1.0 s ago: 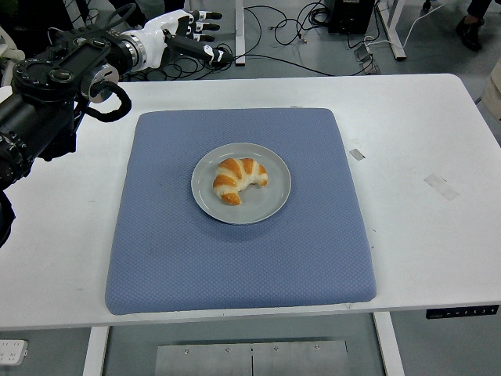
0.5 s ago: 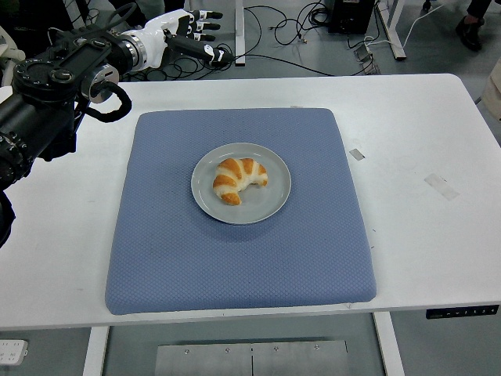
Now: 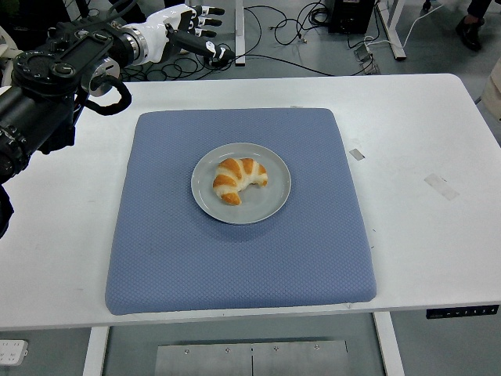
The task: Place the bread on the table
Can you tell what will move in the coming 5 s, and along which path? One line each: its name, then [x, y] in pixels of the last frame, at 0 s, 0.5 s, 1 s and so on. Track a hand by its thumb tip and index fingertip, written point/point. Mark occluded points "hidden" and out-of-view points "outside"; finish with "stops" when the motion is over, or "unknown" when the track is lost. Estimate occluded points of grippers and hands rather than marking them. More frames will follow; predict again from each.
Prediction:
white and black five-fingered robot hand: [233, 56]/[225, 12] [234, 57]/[227, 11] [236, 63]/[231, 15] [239, 72]/[239, 22] [239, 90]/[252, 42] [237, 92]/[257, 46] [249, 114]/[273, 75] [244, 148]/[271, 117] [236, 173]/[264, 143] [237, 180]/[264, 150] [237, 185]/[262, 154]

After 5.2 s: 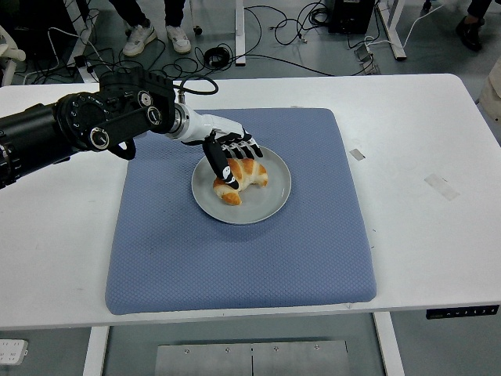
croissant: [240, 180] [238, 183] [234, 185] [230, 176] [205, 147] [176, 137] [164, 146] [161, 150] stops
white and black five-fingered robot hand: [237, 187]/[261, 156] [240, 183]/[259, 162] [241, 178]/[256, 165] [237, 169]/[252, 157] [211, 140]/[224, 127] [181, 129]/[192, 115] [168, 139]/[179, 123] [164, 143]/[174, 121] [169, 134]/[177, 102] [169, 82]/[169, 46] [161, 34]/[148, 7]

